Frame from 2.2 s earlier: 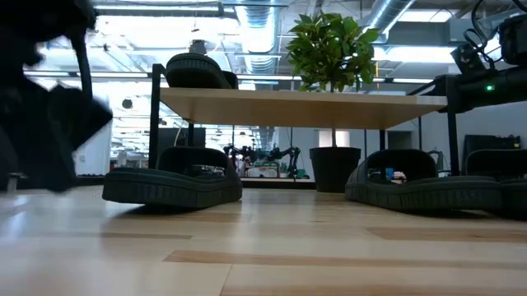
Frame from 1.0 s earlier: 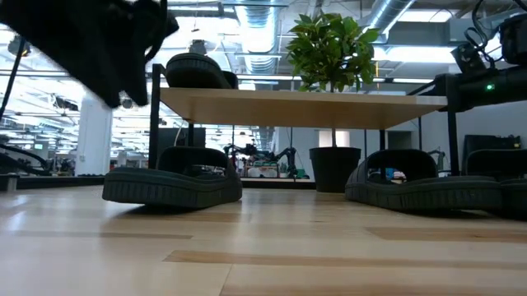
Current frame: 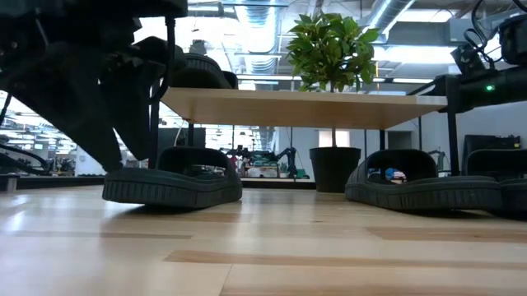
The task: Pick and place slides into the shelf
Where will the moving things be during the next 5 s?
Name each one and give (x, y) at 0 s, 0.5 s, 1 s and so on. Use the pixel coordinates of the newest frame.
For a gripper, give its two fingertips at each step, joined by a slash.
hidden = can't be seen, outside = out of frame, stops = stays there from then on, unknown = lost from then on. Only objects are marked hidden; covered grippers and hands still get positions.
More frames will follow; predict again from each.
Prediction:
black slide sandal: (175, 180) (175, 180) (173, 183) (173, 183) (172, 182) (170, 181) (166, 180) (161, 163) (155, 143) (148, 120) (139, 89)
robot's left gripper: (144, 158)/(119, 167) (155, 162)/(132, 170) (146, 190)/(120, 200) (149, 194)/(125, 205) (139, 197)/(126, 203) (132, 200)/(131, 200) (128, 185)/(128, 185) (122, 159)/(122, 159) (103, 149)/(103, 149) (113, 44)/(113, 44) outside

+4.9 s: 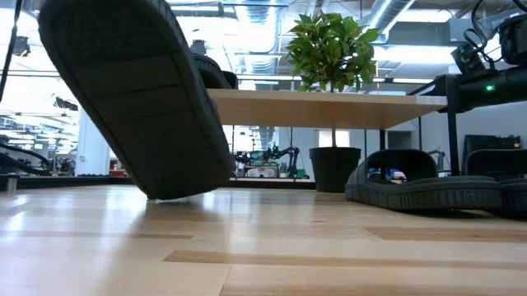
black slide sandal: (140, 92) (136, 76) (138, 62) (191, 31) (223, 17) (249, 8) (272, 1) (280, 6) (279, 15) (271, 25) (263, 36)

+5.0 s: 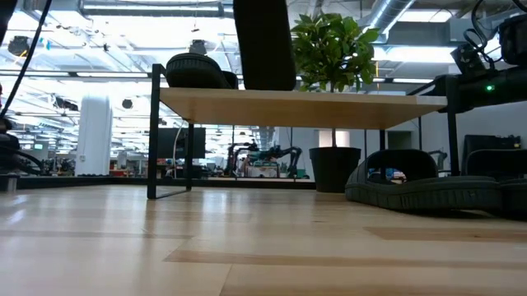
black slide sandal: (263, 36) (263, 42) (263, 48) (261, 59) (254, 81) stops
robot's left gripper: outside outside outside (260, 23)/(260, 23) (248, 72)/(248, 72) (247, 74)/(247, 74) (244, 71)/(244, 71) (247, 69)/(247, 70) (249, 66)/(246, 71) (230, 33)/(226, 36) outside

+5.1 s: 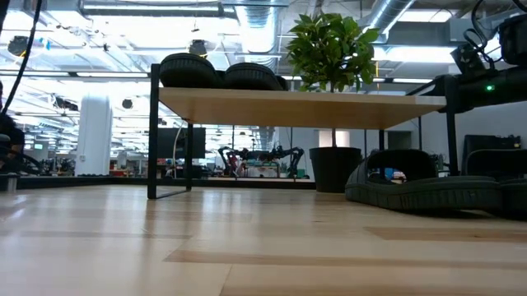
robot's left gripper: outside outside outside outside outside outside (144, 9)/outside (141, 49)/(136, 37) (133, 37)/(122, 22) (132, 42)/(121, 28) (131, 47)/(120, 33)
robot's right gripper: (405, 102)/(405, 102) (405, 102)/(405, 102) (405, 102)/(405, 102) (405, 102)/(405, 102) (405, 102)/(405, 102) (405, 102)/(405, 102) (405, 102)/(405, 102) (405, 101)/(405, 101) (408, 72)/(408, 72) (400, 18)/(400, 18) (332, 70)/(332, 70)

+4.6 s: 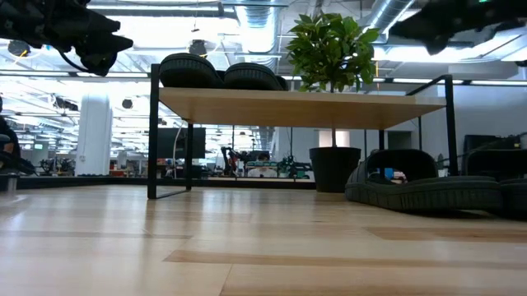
robot's left gripper: (132, 42)/(121, 28) (130, 50)/(119, 37) (130, 52)/(119, 39) (130, 53)/(119, 39) (131, 56)/(121, 43) (131, 56)/(121, 43) (131, 56)/(121, 43) (131, 56)/(120, 44) (131, 56)/(121, 43) (124, 40)/(109, 24) (113, 17)/outside
robot's right gripper: (384, 33)/(384, 33) (324, 75)/(324, 75) (311, 91)/(311, 91) (305, 112)/(305, 112) (300, 113)/(300, 113) (290, 108)/(290, 108) (286, 106)/(286, 106) (293, 99)/(293, 99) outside (383, 7)/(383, 7) (413, 37)/(413, 37)

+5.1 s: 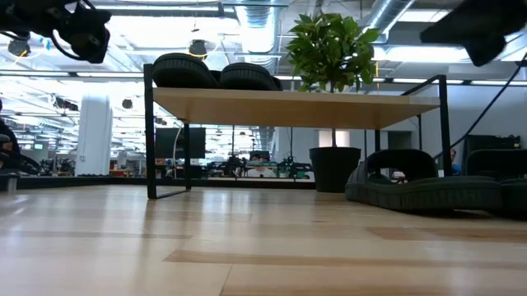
black slide sandal: (420, 184) (420, 184) (420, 184) (420, 184) (420, 184) (422, 186) (424, 186) (425, 186) (428, 174) (430, 146) (431, 108)
robot's left gripper: (109, 14)/outside (103, 5)/outside (103, 5)/outside (108, 3)/outside outside stops
robot's right gripper: (424, 37)/(424, 37) (413, 46)/(413, 46) (428, 8)/(428, 8) (436, 34)/(429, 44) (495, 95)/(452, 111) (522, 194)/(480, 187) (487, 205)/(456, 197) (485, 222)/(483, 222) (491, 165)/(491, 165) (513, 84)/(513, 84) outside

